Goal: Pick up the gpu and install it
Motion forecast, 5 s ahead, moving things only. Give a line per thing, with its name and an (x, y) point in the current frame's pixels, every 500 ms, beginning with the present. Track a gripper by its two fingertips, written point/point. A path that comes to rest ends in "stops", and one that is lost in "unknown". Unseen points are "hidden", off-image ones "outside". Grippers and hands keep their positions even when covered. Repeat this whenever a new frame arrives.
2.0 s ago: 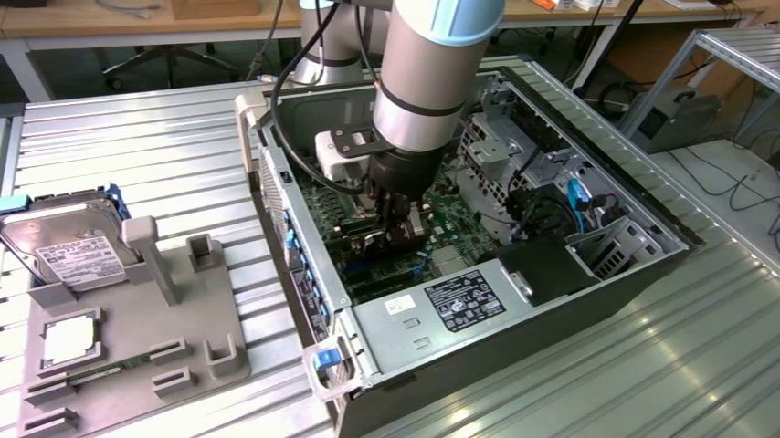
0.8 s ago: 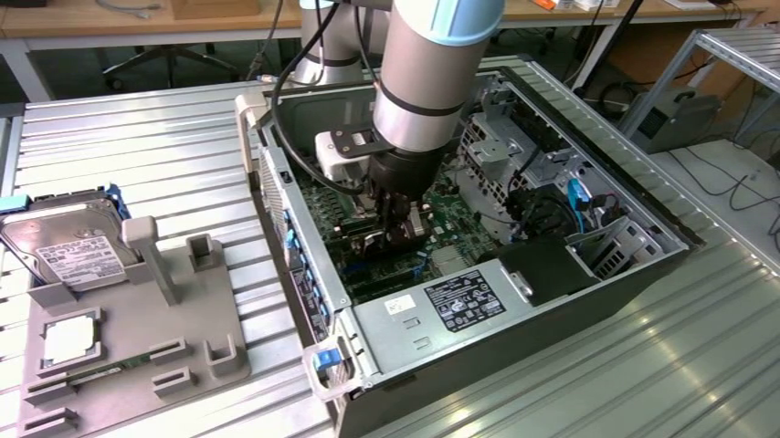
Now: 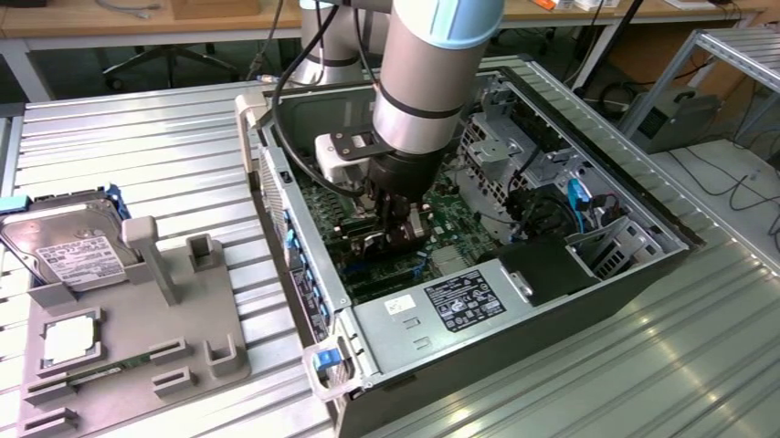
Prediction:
gripper: (380, 234)/(384, 245) (380, 234)/(384, 245) (380, 234)/(384, 245) (377, 228)/(387, 250) (376, 223)/(389, 254) (376, 222)/(390, 252) (377, 219)/(391, 249) (377, 216)/(392, 246) (379, 207)/(394, 238) (380, 200)/(396, 231) (381, 191)/(397, 222)

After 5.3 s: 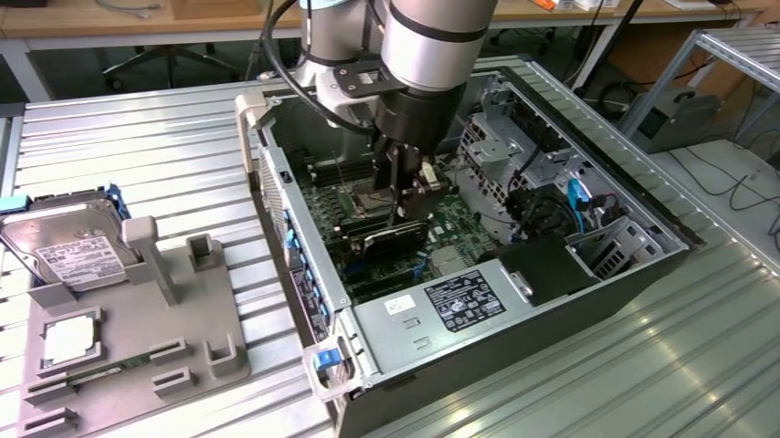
gripper: (381, 189)/(398, 220) (381, 188)/(398, 220) (381, 188)/(398, 220) (382, 189)/(397, 219) (385, 198)/(393, 213) (389, 205)/(389, 205) (388, 209)/(388, 209) (386, 216)/(387, 216) (385, 221)/(385, 222) stops

